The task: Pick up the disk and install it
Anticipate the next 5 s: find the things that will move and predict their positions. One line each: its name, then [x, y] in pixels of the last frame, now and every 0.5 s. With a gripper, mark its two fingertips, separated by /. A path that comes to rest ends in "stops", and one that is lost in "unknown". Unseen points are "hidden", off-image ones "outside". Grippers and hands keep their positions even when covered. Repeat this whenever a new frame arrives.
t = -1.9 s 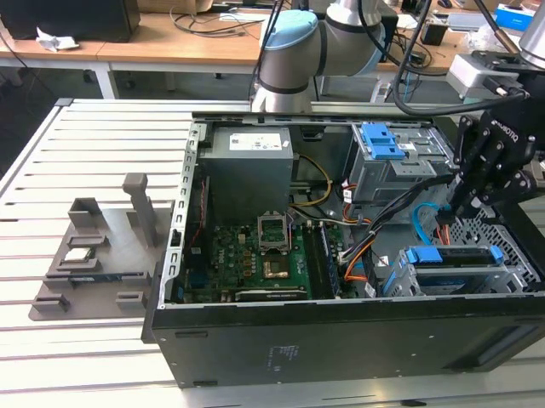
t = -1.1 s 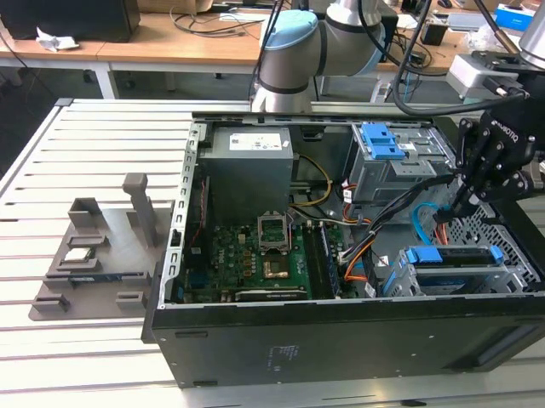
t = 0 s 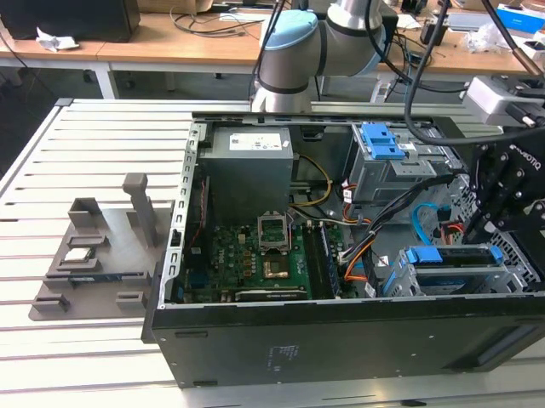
black robot gripper: [464, 237]/[470, 244] [465, 241]/[471, 248] [465, 244]/[471, 251] [465, 244]/[471, 251] [465, 244]/[471, 251] [465, 244]/[471, 251] [465, 244]/[471, 251] [465, 245]/[471, 251] [464, 246]/[471, 252] [470, 235]/[478, 243] [474, 226]/[483, 236]

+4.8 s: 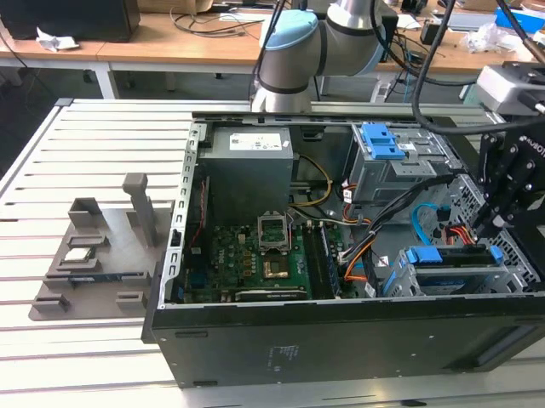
blue SATA data cable: [422, 219] [422, 219] [422, 219] [422, 219] [422, 219] [423, 219] [423, 219] [423, 218] [424, 219] [426, 221] [432, 225]
black robot gripper: [473, 229]/[482, 237] [475, 223]/[484, 233] [477, 218]/[485, 229] [479, 212]/[487, 226] [480, 207]/[489, 222] [465, 207]/[473, 221] [450, 208]/[458, 220] [435, 209]/[443, 219] [433, 213]/[440, 221] [437, 221]/[444, 229] [445, 237]/[452, 246]

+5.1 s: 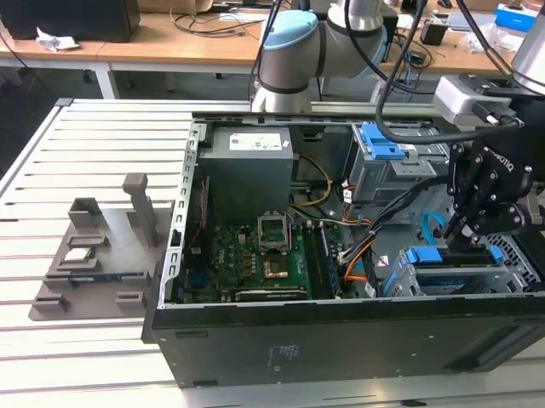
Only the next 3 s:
black robot gripper: [446, 241]/[453, 249] [447, 241]/[454, 250] [448, 242]/[455, 250] [448, 242]/[455, 251] [445, 242]/[454, 252] [446, 240]/[455, 251] [452, 226]/[461, 234]

